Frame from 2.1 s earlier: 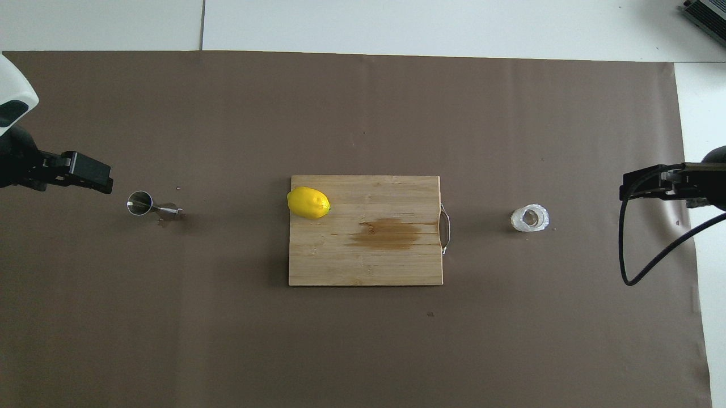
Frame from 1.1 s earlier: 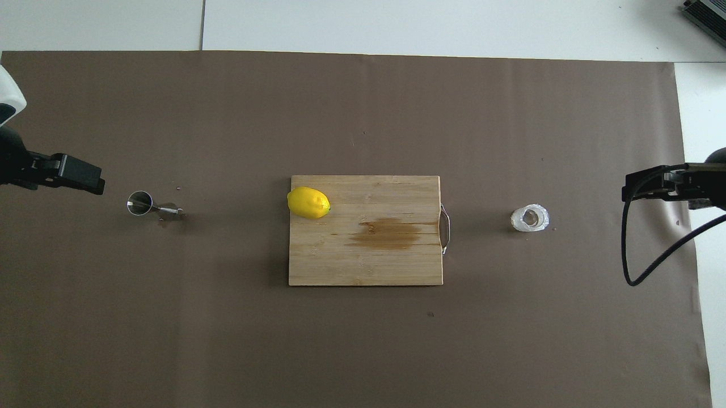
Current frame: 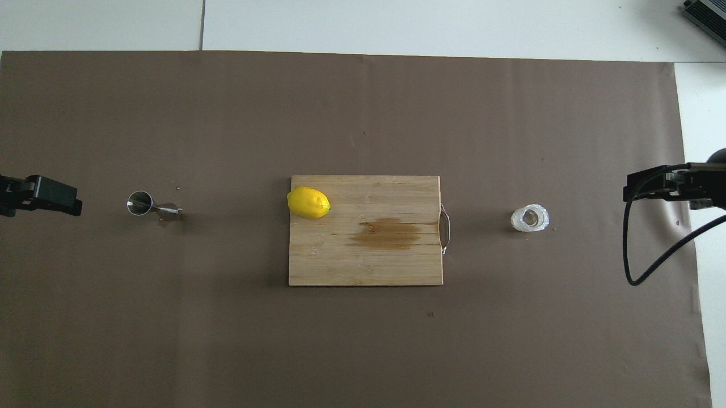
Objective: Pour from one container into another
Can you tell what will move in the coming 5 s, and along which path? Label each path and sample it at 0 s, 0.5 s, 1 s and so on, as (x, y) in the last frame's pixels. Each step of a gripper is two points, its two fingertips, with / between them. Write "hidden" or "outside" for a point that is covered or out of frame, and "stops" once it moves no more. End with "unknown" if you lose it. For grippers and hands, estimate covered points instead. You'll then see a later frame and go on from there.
robot's left gripper: (73, 207)/(11, 210) (81, 212)/(27, 231) (92, 207)/(54, 239) (101, 186)/(83, 229) (124, 177)/(115, 219) (137, 177)/(130, 220) (144, 179)/(136, 222) (148, 180)/(142, 222) (149, 181)/(143, 223) stops

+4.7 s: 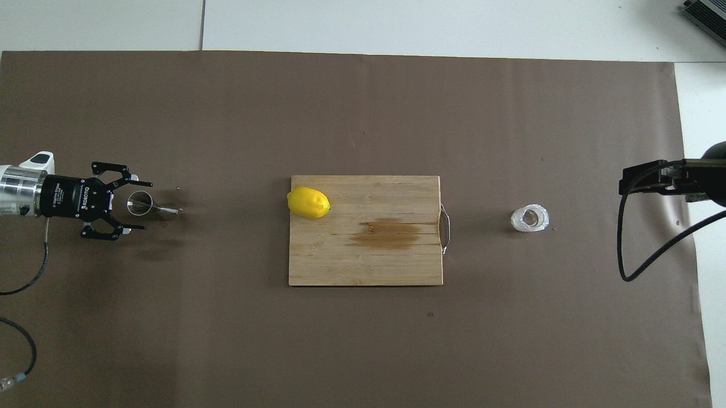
steel jigger: (152, 207) (152, 207) (151, 208) (151, 209) (151, 205) (157, 200) (201, 181) (273, 170) (368, 185) (384, 203) (383, 207)
robot's left gripper: (150, 184)/(144, 224) (152, 188)/(148, 221) (154, 194)/(151, 216) (154, 194)/(151, 215) (156, 189)/(154, 211) (175, 172)/(172, 195) (264, 145)/(262, 170) (359, 153)/(364, 177) (392, 186)/(402, 207) (385, 190)/(396, 210) (381, 193)/(393, 212)

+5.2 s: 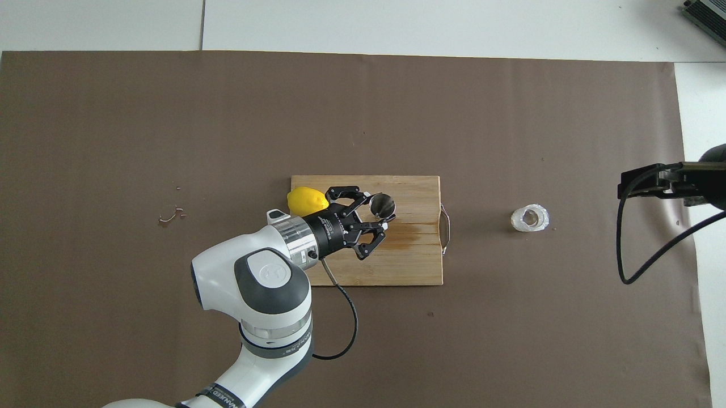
steel jigger: (382, 207) (382, 213) (381, 214) (376, 223) stops
robot's left gripper: (380, 195)/(391, 214) (382, 198)/(392, 216) (380, 200)/(391, 217) (365, 191)/(389, 226) (368, 193)/(392, 229) (378, 198)/(401, 235) (376, 187)/(398, 228) (355, 160)/(377, 204) (354, 176)/(357, 223) (325, 186)/(316, 229) (263, 194)/(243, 233)
robot's right gripper: (684, 197)/(625, 190) (682, 198)/(623, 192) (679, 199)/(620, 192) (678, 199)/(619, 193) (677, 199)/(618, 193) (667, 198)/(610, 201) (650, 194)/(604, 219) (620, 195)/(598, 239) (570, 199)/(568, 245) (558, 192)/(564, 234) (545, 194)/(553, 233)

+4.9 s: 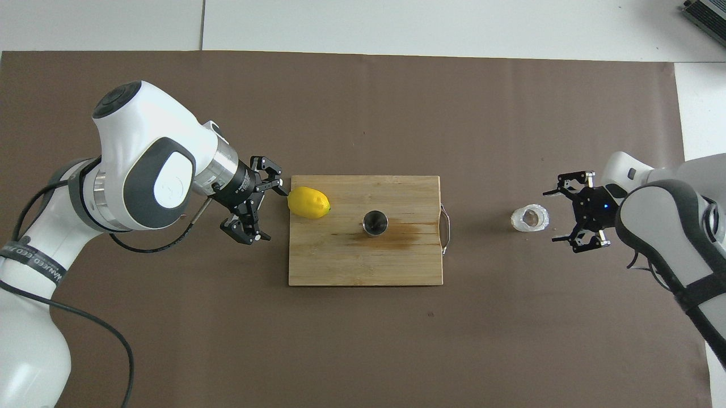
small clear glass: (530, 219) (530, 219) (530, 219) (530, 219) (530, 223) (529, 224) (505, 204) (478, 197) (452, 199) (423, 208) (410, 210)
robot's left gripper: (277, 193)/(260, 234) (224, 200)/(191, 235) (176, 202)/(132, 231) (149, 196)/(95, 205) (137, 193)/(78, 198) (108, 194)/(48, 196) (117, 206)/(56, 207) (99, 206)/(36, 207) (85, 208)/(19, 208) (96, 200)/(33, 196) (81, 190)/(15, 184)
robot's right gripper: (547, 195)/(555, 234) (540, 197)/(548, 235) (530, 200)/(538, 237) (527, 204)/(534, 240) (524, 213)/(528, 232) (522, 206)/(525, 226) (503, 193)/(504, 214) (480, 186)/(480, 208) (452, 188)/(453, 211) (428, 197)/(428, 220) (421, 193)/(422, 217)

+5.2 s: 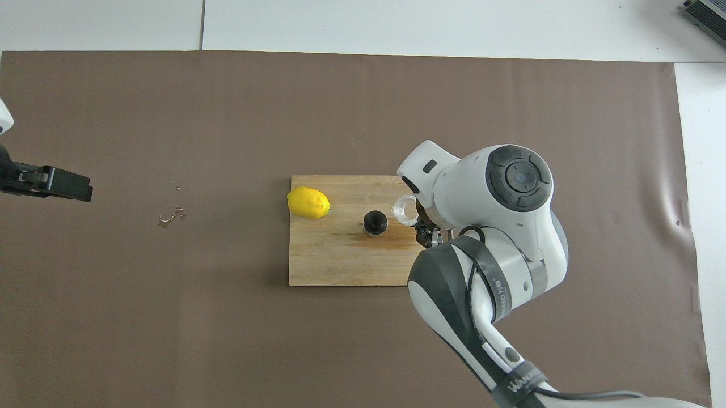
robot's right gripper: (421, 193)/(421, 217) (427, 191)/(428, 215) (423, 195)/(426, 219) (419, 192)/(424, 216) (414, 190)/(421, 213) stops

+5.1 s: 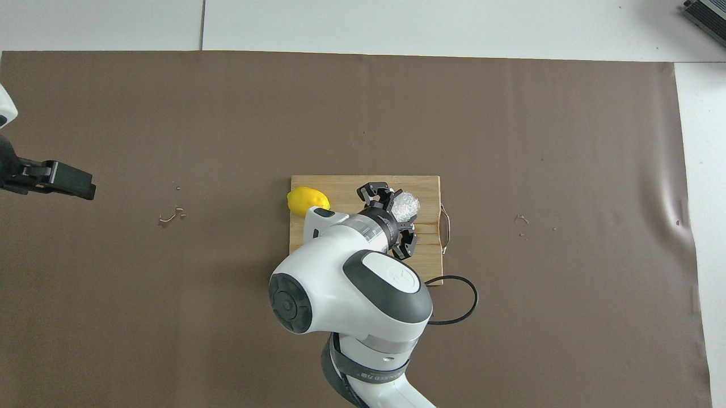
small clear glass: (403, 207) (402, 206) (409, 207) (422, 205) (442, 203) (476, 208) (506, 221) (521, 226) stops
robot's right gripper: (407, 189)/(419, 210) (406, 190)/(416, 212) (410, 191)/(417, 214) (420, 191)/(424, 215) (455, 186)/(459, 209) (486, 201)/(489, 222) (515, 211)/(519, 232) (517, 215)/(521, 234) (521, 210)/(528, 241) (561, 188)/(562, 229) (562, 178)/(544, 217)

